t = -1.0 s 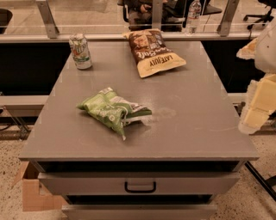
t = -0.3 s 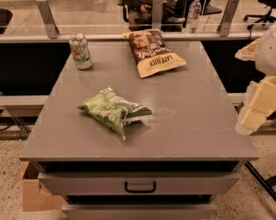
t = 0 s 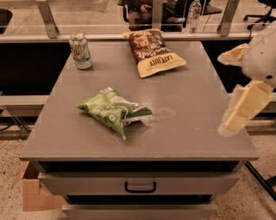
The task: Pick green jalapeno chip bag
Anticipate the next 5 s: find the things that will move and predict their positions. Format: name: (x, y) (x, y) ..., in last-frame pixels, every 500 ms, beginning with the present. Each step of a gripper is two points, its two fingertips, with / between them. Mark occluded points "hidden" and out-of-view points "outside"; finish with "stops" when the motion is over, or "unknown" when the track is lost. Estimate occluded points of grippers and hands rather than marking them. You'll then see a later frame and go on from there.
green jalapeno chip bag: (113, 111) (113, 111) (113, 111) (113, 111) (113, 111) (113, 111) (111, 113) (109, 116) (107, 119) (107, 117) (107, 116)
robot gripper with yellow fingers: (223, 133)/(219, 59) (188, 137)/(184, 63) (161, 141)/(162, 64) (147, 141)/(151, 70) (138, 142)/(141, 81) (131, 142)/(133, 92) (129, 138)/(128, 101) (127, 134)/(127, 108) (125, 129)/(126, 114) (124, 127)/(125, 117) (124, 126)/(125, 117)

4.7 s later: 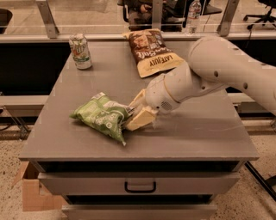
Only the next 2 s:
green jalapeno chip bag: (107, 116) (107, 116) (102, 107) (95, 94) (88, 81)
robot gripper with yellow fingers: (124, 126)/(125, 117) (124, 126)/(125, 117) (121, 117)/(122, 108) (116, 105)/(117, 94) (111, 92)/(112, 80)

